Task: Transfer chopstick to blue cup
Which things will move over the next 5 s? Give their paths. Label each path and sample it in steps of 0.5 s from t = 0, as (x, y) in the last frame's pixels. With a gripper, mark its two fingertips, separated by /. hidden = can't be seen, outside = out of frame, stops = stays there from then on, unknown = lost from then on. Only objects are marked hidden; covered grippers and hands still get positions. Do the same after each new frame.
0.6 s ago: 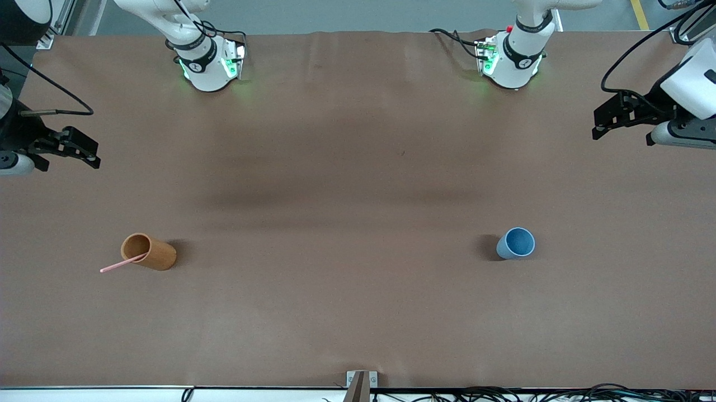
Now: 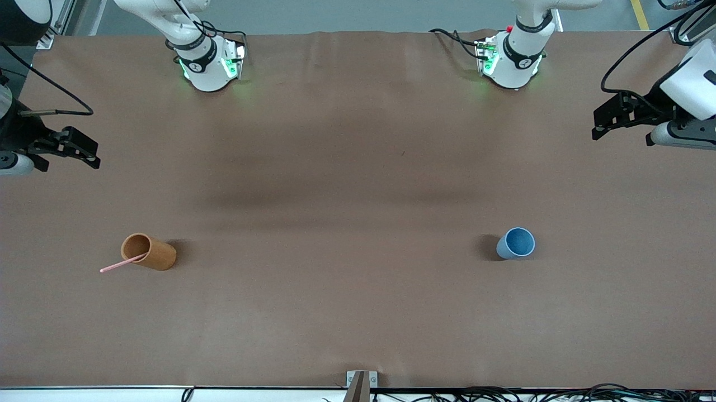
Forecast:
blue cup: (516, 243) (516, 243) (516, 243) (515, 243) (490, 237) (421, 221) (375, 215) (369, 220) stops
pink chopstick: (126, 261) (126, 261) (126, 261) (126, 261) (126, 261) (126, 261) (126, 261) (122, 257) (126, 234) (205, 215) (300, 208)
robot's left gripper: (595, 137)/(644, 142) (577, 192)/(619, 195) (529, 239)/(562, 241) (519, 243)/(536, 244) (522, 245)/(524, 245) (439, 222)/(441, 221) (383, 210)/(385, 209) (377, 215)/(378, 214) (371, 220)/(382, 216) (439, 217)/(476, 211) (550, 195)/(594, 199)
robot's right gripper: (49, 167)/(96, 165) (50, 168)/(97, 166) (68, 198)/(110, 197) (94, 235)/(128, 237) (104, 257)/(126, 259) (109, 263)/(123, 264) (101, 269)/(111, 270) (96, 271)/(99, 271) (83, 245)/(86, 245) (174, 223)/(178, 223) (287, 206)/(290, 204)

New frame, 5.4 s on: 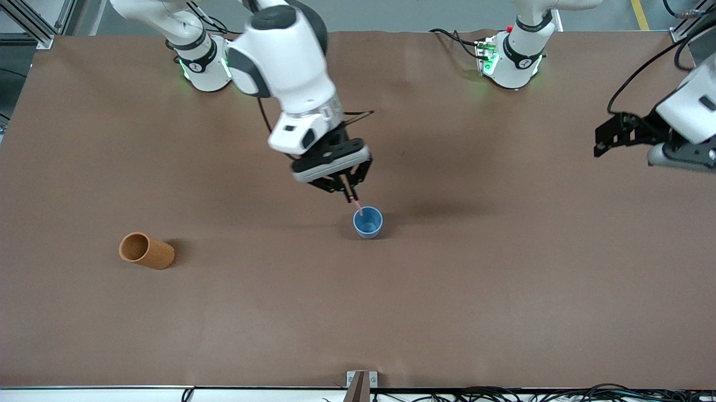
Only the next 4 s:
pink chopstick: (358, 207) (370, 213) (369, 219) (374, 232) stops
robot's right gripper: (349, 201)/(352, 199) (372, 205)/(376, 204) (369, 209)/(373, 208) (345, 224)/(376, 214) (267, 229)/(312, 225) (146, 201)/(190, 206) (49, 160)/(97, 163) (39, 149)/(87, 152) (19, 148)/(69, 152)

